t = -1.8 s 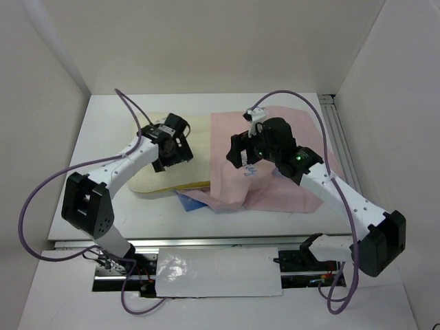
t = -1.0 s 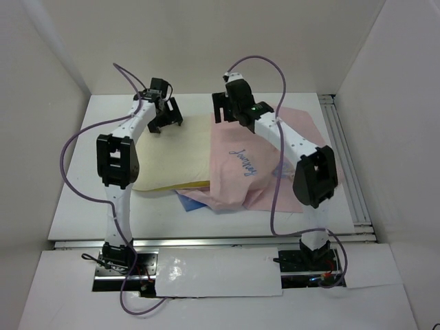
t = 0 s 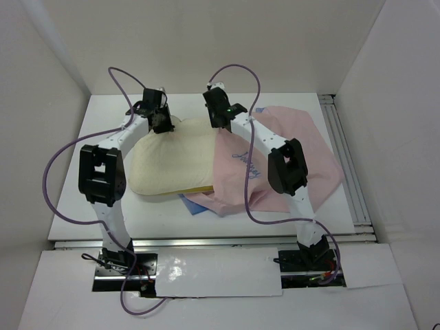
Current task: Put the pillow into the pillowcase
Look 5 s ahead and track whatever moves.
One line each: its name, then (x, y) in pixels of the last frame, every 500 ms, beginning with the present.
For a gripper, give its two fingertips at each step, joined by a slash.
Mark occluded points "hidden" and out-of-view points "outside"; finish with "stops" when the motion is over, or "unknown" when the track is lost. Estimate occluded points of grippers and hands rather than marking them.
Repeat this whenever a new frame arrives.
cream pillow with yellow edge: (195, 154) (184, 147) (178, 148) (194, 169) (197, 172) (199, 173) (199, 173) (206, 154) (210, 149) stops
pink pillowcase: (269, 162) (255, 158) (243, 159) (245, 172) (249, 178) (253, 179) (253, 179) (250, 142) (252, 132) stops
robot's left gripper: (173, 129)/(173, 129) (181, 109)/(181, 109) (172, 113)/(172, 113) (182, 138)/(182, 138) (182, 142)/(183, 142) (165, 147)/(184, 140) (169, 165)/(190, 161) (172, 171)/(194, 173) (187, 168)/(207, 179) (208, 178)/(208, 178) (209, 173)/(209, 173)
robot's right gripper: (218, 122)/(218, 122) (195, 111)/(195, 111) (176, 106)/(176, 106) (169, 133)/(169, 133) (169, 133)/(179, 131) (196, 133)/(214, 130) (235, 183)/(255, 179) (234, 135)/(253, 135) (235, 127)/(254, 126) (242, 154)/(261, 151) (243, 176)/(263, 172)

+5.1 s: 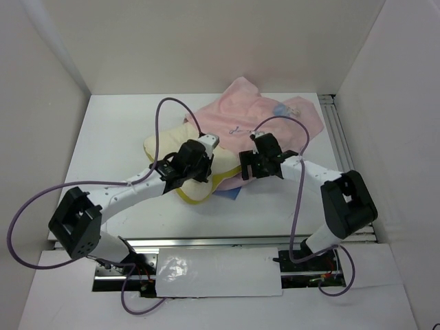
cream pillow with yellow edge: (213, 148) (215, 147) (225, 143) (237, 157) (237, 176) (238, 181) (238, 181) (238, 181) (237, 179) (232, 175) (227, 148)
pink pillowcase: (252, 131) (254, 130) (262, 136) (277, 169) (283, 202) (281, 203) (281, 203) (281, 203) (281, 202) (277, 196) (248, 145)
robot's left gripper: (210, 171)/(210, 171) (212, 170)/(212, 170) (222, 144)/(222, 144) (232, 149)/(232, 149) (213, 171)/(222, 172) (192, 170)/(214, 171) (198, 138)/(218, 137) (212, 140)/(228, 142) (221, 143)/(221, 143) (221, 139)/(221, 139) (216, 117)/(216, 117)
robot's right gripper: (243, 176)/(262, 173) (244, 164)/(244, 164) (221, 160)/(221, 160) (214, 171)/(214, 171) (211, 186)/(209, 168) (214, 154)/(232, 146) (250, 143)/(271, 144) (249, 135)/(267, 136) (258, 137)/(258, 137) (233, 121)/(233, 121) (193, 92)/(193, 92)

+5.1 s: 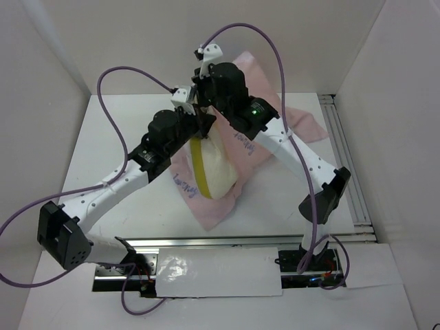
cream pillow with yellow edge: (225, 142) (216, 129) (221, 138) (225, 145) (226, 146) (226, 146) (226, 146) (226, 145) (232, 139) (240, 142) (247, 153)
pink pillowcase: (242, 134) (231, 114) (243, 123) (246, 133) (246, 135) (246, 135) (246, 135) (246, 134) (252, 133) (264, 142) (278, 158)
robot's left gripper: (215, 116)/(215, 116) (206, 110)/(206, 110) (194, 121)/(196, 121) (188, 137)/(207, 133) (212, 170)/(232, 179) (221, 180)/(235, 188) (229, 180)/(229, 180) (230, 175)/(230, 175) (236, 159)/(236, 159) (233, 137)/(233, 137) (213, 167)/(226, 162)
robot's right gripper: (193, 87)/(193, 87) (188, 88)/(188, 88) (181, 98)/(182, 98) (186, 107)/(208, 102) (249, 140)/(272, 141) (263, 168)/(285, 172) (256, 183)/(275, 185) (256, 176)/(257, 176) (247, 163)/(247, 163) (232, 163)/(232, 163) (228, 178)/(235, 169)

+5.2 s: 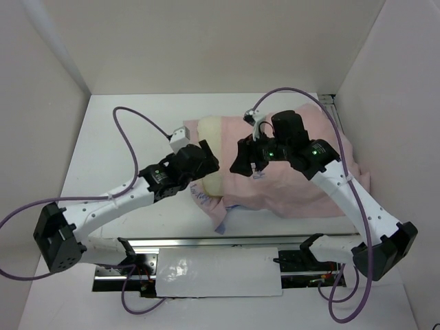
cream pillow with yellow edge: (250, 157) (250, 157) (250, 157) (251, 157) (241, 133) (239, 129) (238, 141) (234, 153) stops
pink pillowcase: (284, 164) (284, 164) (284, 164) (284, 164) (274, 127) (267, 119) (256, 128) (247, 144) (246, 149) stops
robot's left gripper: (195, 168)/(216, 160) (186, 151)/(205, 142) (200, 145)/(212, 139) (214, 140)/(214, 140) (215, 127)/(215, 127) (217, 119)/(217, 119) (199, 141)/(215, 137) (167, 165)/(186, 159) (172, 189)/(190, 184) (182, 195)/(199, 189) (190, 193)/(192, 193)
robot's right gripper: (230, 169)/(241, 160) (221, 127)/(233, 124) (227, 125)/(230, 124) (224, 120)/(224, 120) (194, 100)/(194, 100) (190, 103)/(190, 103) (186, 118)/(191, 114) (193, 139)/(211, 129) (203, 168)/(218, 152) (212, 185)/(224, 166) (210, 189)/(222, 169)

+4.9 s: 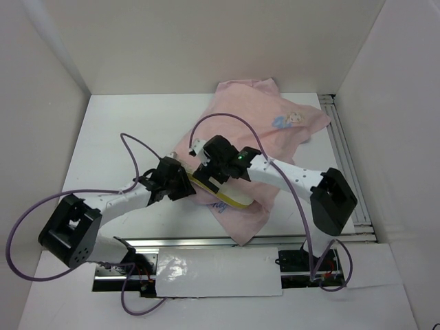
cream pillow with yellow edge: (232, 155) (233, 155) (233, 144) (239, 130) (233, 126) (223, 126) (221, 123) (221, 121) (221, 119) (223, 118) (225, 117)
pink pillowcase: (246, 149) (246, 149) (246, 147) (244, 141) (240, 142) (233, 141) (232, 137) (231, 135) stops
robot's left gripper: (187, 194)/(195, 191) (191, 191)/(191, 191) (183, 187)/(183, 187) (167, 183)/(167, 183) (157, 188)/(164, 184) (178, 174)/(191, 171) (187, 157)/(200, 150) (188, 149)/(201, 142) (191, 146)/(203, 138) (194, 137)/(204, 128) (193, 141)/(203, 133)
robot's right gripper: (209, 185)/(222, 167) (209, 191)/(220, 173) (220, 164)/(220, 164) (242, 122)/(242, 122) (220, 130)/(220, 130) (211, 126)/(211, 126) (210, 118)/(210, 118) (209, 120)/(209, 120) (209, 115)/(209, 115) (209, 113)/(209, 113) (212, 113)/(212, 113)

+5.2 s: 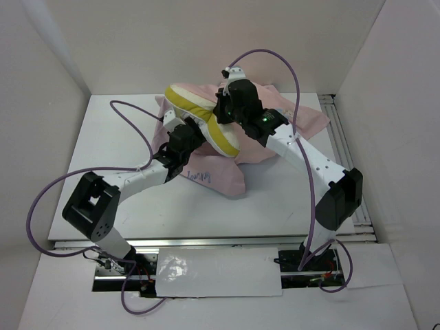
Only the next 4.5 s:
cream pillow with yellow edge: (226, 116) (228, 116) (230, 113) (232, 115) (231, 120) (235, 124) (233, 117) (237, 119) (240, 127) (239, 135)
pink pillowcase: (234, 133) (235, 132) (236, 127) (237, 129) (242, 135) (246, 138) (239, 132) (243, 133) (249, 140) (254, 145)
robot's left gripper: (195, 134)/(205, 128) (198, 131)/(209, 125) (199, 126)/(209, 119) (200, 120)/(204, 117) (191, 125)/(191, 125) (194, 132)/(196, 131) (189, 129)/(208, 122) (194, 130)/(211, 123) (176, 140)/(176, 140) (181, 143)/(186, 142)
robot's right gripper: (215, 110)/(215, 110) (216, 110)/(216, 110) (215, 109)/(215, 109) (212, 111)/(212, 111) (218, 114)/(218, 114) (218, 117)/(218, 117) (213, 107)/(213, 107) (215, 110)/(215, 110) (222, 114)/(222, 114) (218, 127)/(218, 127)

